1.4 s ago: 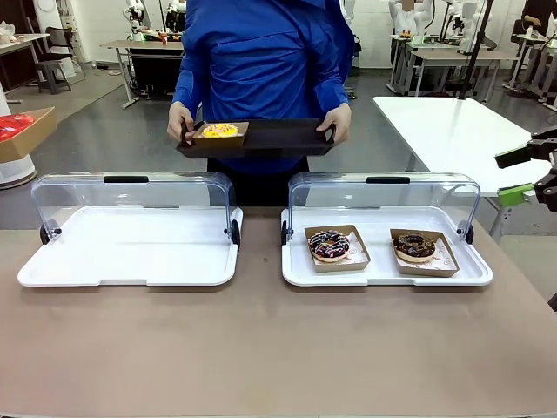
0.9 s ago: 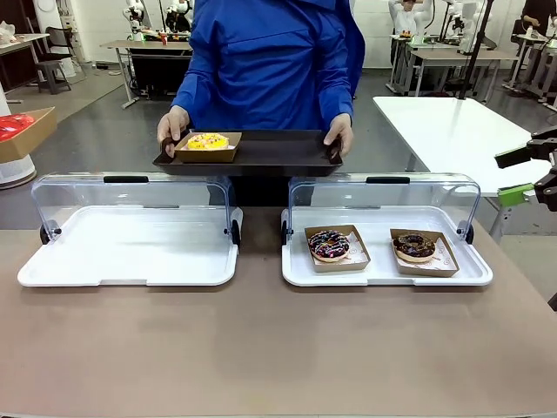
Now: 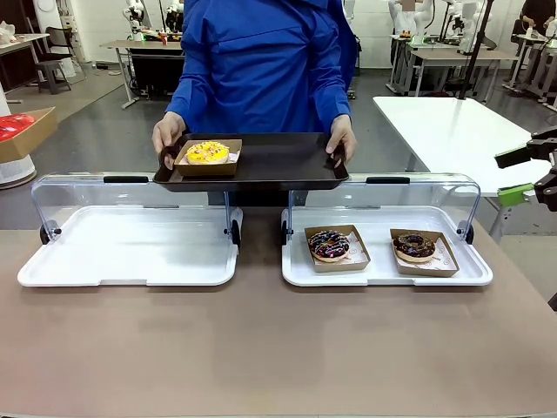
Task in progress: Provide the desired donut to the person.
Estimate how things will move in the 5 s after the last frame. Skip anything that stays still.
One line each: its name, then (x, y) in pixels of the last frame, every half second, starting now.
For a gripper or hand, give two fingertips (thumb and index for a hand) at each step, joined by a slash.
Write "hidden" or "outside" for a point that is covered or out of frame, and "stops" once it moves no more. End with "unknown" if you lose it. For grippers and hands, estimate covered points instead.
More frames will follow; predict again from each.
red glazed donut in a paper box: (10, 136) (98, 64) (169, 92) (240, 121) (282, 142) (280, 154) (279, 157) (278, 158) (278, 153) (278, 145) (278, 138)
yellow sprinkled donut in a paper box: (209, 157) (208, 157) (207, 157) (207, 157) (206, 158) (206, 158) (206, 158) (206, 158) (209, 152) (213, 144) (216, 136)
black serving tray: (252, 161) (251, 161) (250, 161) (250, 162) (250, 162) (250, 162) (250, 162) (250, 162) (251, 156) (252, 149) (254, 142)
hand on the left: (168, 145)/(163, 158) (166, 145)/(162, 158) (166, 145)/(162, 158) (166, 145)/(161, 158) (166, 145)/(161, 159) (166, 145)/(161, 159) (167, 145)/(161, 158) (169, 144)/(162, 158) (174, 142)/(166, 154) (180, 139)/(171, 150) (187, 136)/(176, 145)
hand on the right: (328, 152)/(346, 159) (327, 152)/(346, 159) (329, 148)/(346, 159) (331, 145)/(346, 159) (331, 143)/(346, 159) (330, 143)/(346, 159) (329, 142)/(346, 159) (328, 142)/(346, 159) (326, 141)/(343, 155) (324, 140)/(340, 151) (322, 139)/(337, 147)
robot's left gripper: outside (59, 87)/(59, 86) (204, 85)/(204, 85) (250, 133)/(250, 133) (259, 155)/(259, 155) (254, 171)/(256, 163) (254, 169)/(260, 154) (254, 168)/(263, 145) (251, 168)/(262, 142) stops

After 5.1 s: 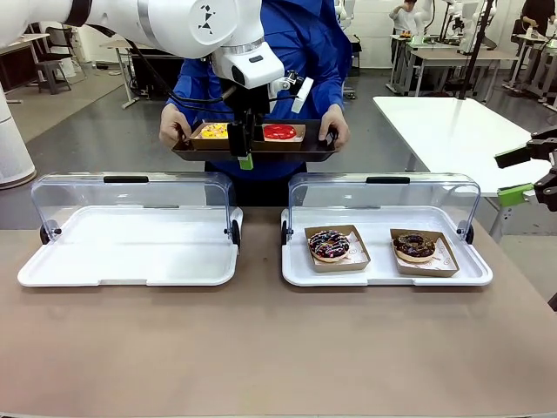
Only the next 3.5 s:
red glazed donut in a paper box: (278, 137) (278, 135) (328, 129) (404, 129) (449, 140) (458, 146) (461, 147) (463, 147)
yellow sprinkled donut in a paper box: (217, 135) (222, 133) (280, 132) (391, 144) (464, 159) (479, 164) (482, 165) (484, 166)
black serving tray: (254, 141) (256, 140) (309, 136) (399, 141) (458, 153) (472, 158) (476, 158) (479, 159)
hand on the left: (188, 136)/(177, 145) (185, 134)/(177, 145) (250, 133)/(247, 147) (376, 144)/(381, 158) (466, 158)/(472, 171) (481, 164)/(485, 176) (472, 165)/(479, 179) (467, 165)/(475, 180)
hand on the right: (321, 139)/(337, 146) (323, 140)/(338, 146) (360, 129)/(373, 130) (408, 120)/(417, 120) outside outside outside outside
robot's left gripper: (248, 168)/(260, 143) (235, 161)/(242, 135) (105, 204)/(106, 173) (25, 180)/(19, 156) (14, 183)/(7, 159) (9, 176)/outside (18, 163)/(2, 140) (15, 162)/outside

